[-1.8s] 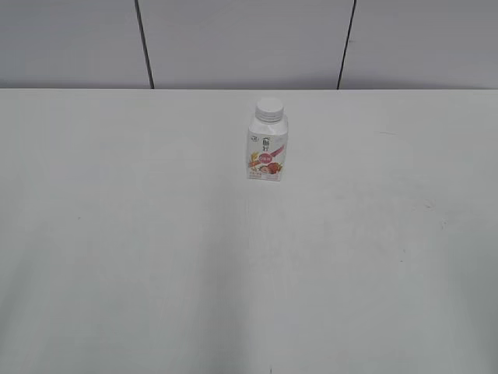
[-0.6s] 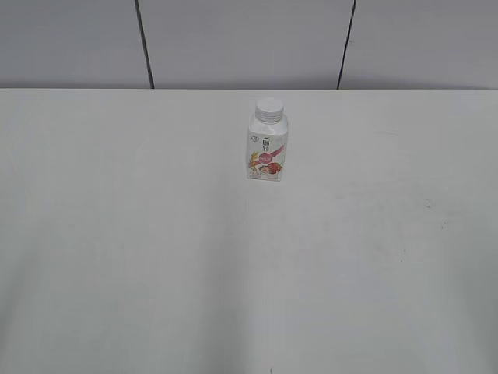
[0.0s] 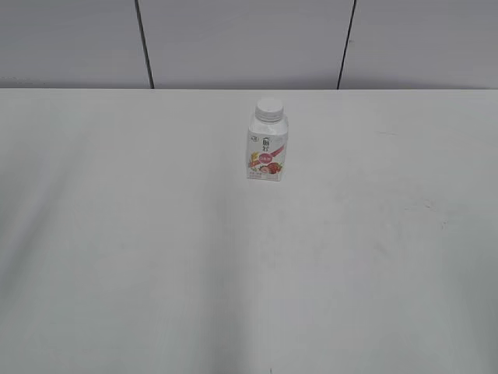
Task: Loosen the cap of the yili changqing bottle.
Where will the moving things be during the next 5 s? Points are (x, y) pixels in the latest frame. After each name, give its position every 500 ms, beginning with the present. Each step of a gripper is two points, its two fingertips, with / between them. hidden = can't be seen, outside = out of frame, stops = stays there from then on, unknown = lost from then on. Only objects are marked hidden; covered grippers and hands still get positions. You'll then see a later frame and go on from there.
robot's left gripper: outside (25, 33)/(74, 49) (169, 113)/(192, 139) (214, 116)/(222, 142) (234, 121)/(239, 142) (253, 133)/(257, 154) (261, 133)/(265, 154) (268, 131)/(273, 153) (271, 141)/(275, 160) (272, 143)/(275, 161) (272, 146)/(274, 160)

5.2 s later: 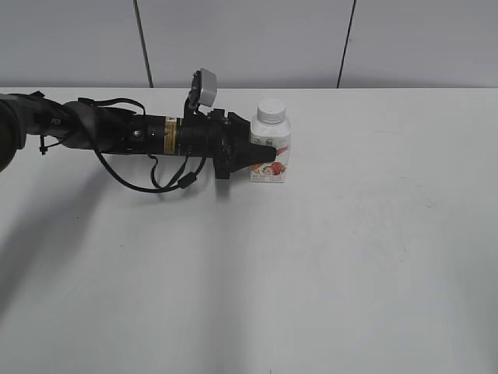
white yogurt bottle: (270, 146) (269, 148) (264, 158) (254, 177) (255, 196) (255, 198) (253, 200) (251, 201) stops
white bottle cap: (272, 110) (271, 112) (269, 121) (256, 137) (259, 158) (257, 160) (255, 162) (252, 164) stops
robot's left gripper: (272, 146)/(274, 160) (272, 146)/(275, 160) (267, 155)/(269, 170) (256, 175)/(259, 192) (257, 193)/(260, 212) (257, 196)/(260, 214) (251, 202)/(253, 222) stops
robot's right gripper: outside outside outside outside outside outside outside outside outside outside (411, 112)/(456, 124)

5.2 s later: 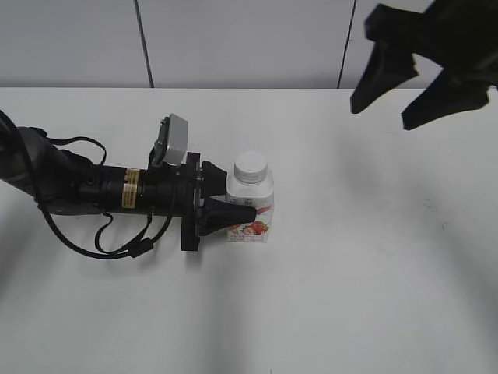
white bottle cap: (251, 165) (251, 165) (251, 165) (251, 165) (251, 165) (251, 165) (251, 165) (251, 165) (251, 163) (251, 160) (250, 149)
robot's right gripper: (356, 106)/(401, 120) (264, 103)/(308, 116) (232, 125)/(274, 136) (226, 150)/(268, 159) (228, 159)/(270, 167) (234, 160)/(264, 166) (236, 165)/(263, 162) (242, 171)/(257, 156) (245, 172)/(253, 154) (247, 171)/(251, 151) (247, 156)/(252, 136)

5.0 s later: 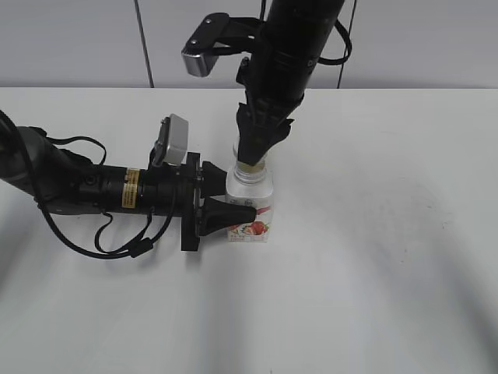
white bottle cap: (250, 149) (284, 123) (382, 138) (424, 181) (428, 185) (423, 190) (421, 193) stops
robot's left gripper: (251, 202)/(252, 221) (251, 202)/(252, 221) (251, 202)/(252, 221) (251, 202)/(252, 221) (251, 202)/(252, 221) (251, 202)/(252, 221) (251, 202)/(252, 221) (251, 200)/(253, 219) (250, 194)/(253, 226) (253, 156)/(255, 191) (220, 100)/(228, 136)
robot's right gripper: (247, 156)/(252, 136) (272, 125)/(290, 111) (368, 140)/(391, 137) (413, 185)/(438, 186) (415, 179)/(439, 181) (408, 187)/(433, 190) (402, 186)/(437, 190) (400, 154)/(429, 160) (402, 158)/(432, 164) (405, 135)/(436, 141) (408, 98)/(439, 106)

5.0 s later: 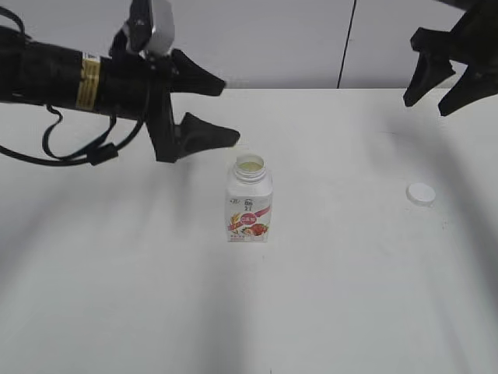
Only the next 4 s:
robot's left gripper: (227, 108)/(234, 144) (88, 10)/(125, 40) (38, 76)/(85, 85) outside/(22, 110) outside outside stops
robot's right gripper: (408, 104)/(439, 112) (412, 45)/(442, 56) (412, 42)/(442, 52) (466, 48)/outside outside outside outside stops

